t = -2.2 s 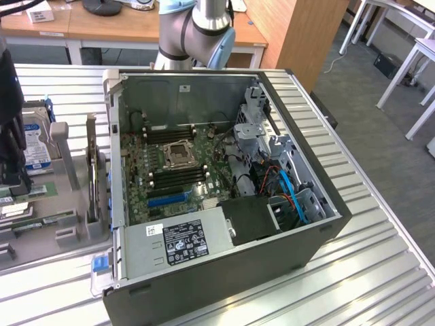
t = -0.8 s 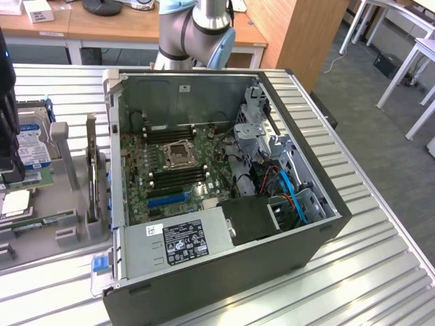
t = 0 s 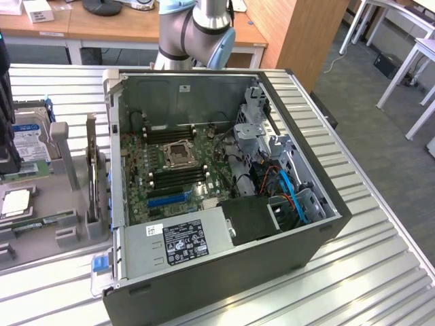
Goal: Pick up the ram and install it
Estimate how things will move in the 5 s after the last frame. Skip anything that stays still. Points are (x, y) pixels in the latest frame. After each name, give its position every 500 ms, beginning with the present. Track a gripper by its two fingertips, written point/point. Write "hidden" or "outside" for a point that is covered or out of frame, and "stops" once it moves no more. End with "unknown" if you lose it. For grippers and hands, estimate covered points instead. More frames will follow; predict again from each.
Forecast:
green RAM stick: (5, 175) (4, 168) (3, 162) (3, 160) (3, 158) (4, 157) (5, 157) (6, 157) (7, 155) (6, 152) (8, 150)
black robot gripper: (9, 173)/(10, 170) (6, 166)/(7, 162) (3, 160)/(5, 157) (2, 157)/(3, 154) (1, 156)/(3, 153) (6, 156)/(8, 153) (11, 155)/(12, 152) (14, 155)/(15, 152) (14, 153)/(16, 150) (14, 150)/(15, 147) (16, 148)/(18, 144)

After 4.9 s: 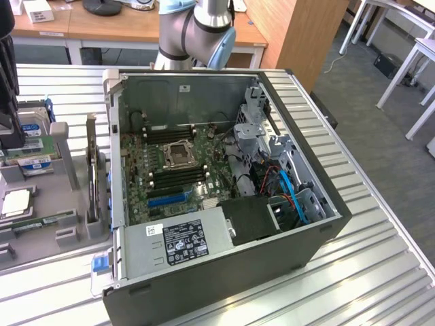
green RAM stick: (6, 150) (16, 149) (27, 148) (39, 147) (52, 146) (65, 145) (76, 144) (88, 143) (98, 142) (107, 141) (116, 140)
black robot gripper: (13, 148)/(14, 145) (31, 146)/(32, 143) (47, 145)/(48, 141) (58, 143)/(60, 140) (72, 142)/(73, 139) (85, 142)/(85, 138) (96, 140)/(97, 137) (108, 139)/(108, 136) (117, 138)/(117, 135) (126, 138)/(126, 134) (134, 137)/(134, 133)

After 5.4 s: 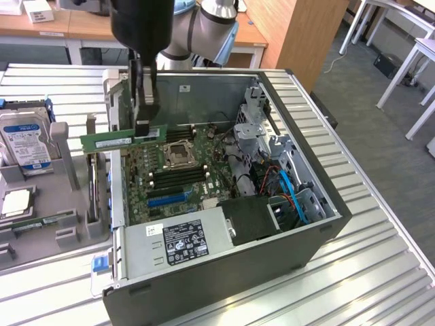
green RAM stick: (124, 139) (132, 138) (141, 137) (150, 137) (158, 136) (167, 135) (175, 134) (181, 133) stops
black robot gripper: (141, 136)/(141, 132) (150, 135)/(150, 132) (158, 134)/(158, 131) (167, 134)/(166, 130) (175, 133)/(174, 130) (184, 132)/(183, 129) (192, 131)/(192, 128) (198, 131)/(197, 128) stops

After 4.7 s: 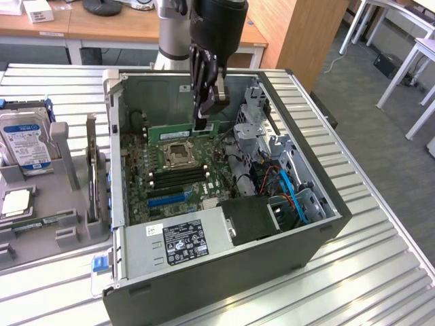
green RAM stick: (184, 132) (183, 132) (182, 131) (182, 129) (181, 126) (180, 121) (179, 120) (179, 121) (179, 123) (178, 125) (178, 127)
black robot gripper: (200, 130)/(200, 127) (200, 129)/(199, 126) (199, 128)/(198, 125) (198, 126)/(197, 124) (197, 123)/(196, 120) (196, 119)/(195, 116) (195, 118)/(194, 115) (194, 119)/(194, 117) (194, 121)/(193, 119) (193, 123)/(193, 120) (193, 125)/(192, 123)

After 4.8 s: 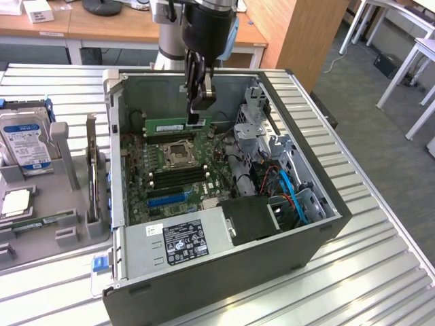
green RAM stick: (178, 126) (178, 128) (177, 129) (177, 131) (177, 134) (177, 134) (177, 133) (179, 133) (182, 132) stops
black robot gripper: (193, 124)/(192, 122) (192, 126)/(192, 124) (192, 127)/(192, 124) (192, 130)/(191, 127) (192, 133)/(191, 130) (192, 133)/(191, 130) (191, 132)/(191, 129) (193, 132)/(192, 129) (196, 131)/(196, 128) (198, 130)/(197, 128) (200, 130)/(199, 127)

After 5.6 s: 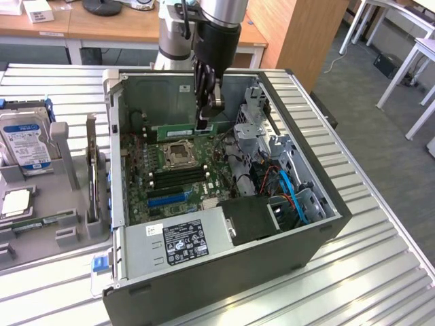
green RAM stick: (188, 132) (187, 132) (187, 133) (187, 136) (186, 139) (186, 143) (186, 145) (186, 147) (186, 149) (186, 152) (186, 153)
black robot gripper: (202, 129)/(201, 126) (201, 130)/(200, 127) (200, 132)/(200, 129) (200, 135)/(199, 132) (200, 138)/(199, 135) (199, 141)/(198, 139) (199, 143)/(198, 140) (198, 145)/(198, 142) (198, 148)/(198, 145) stops

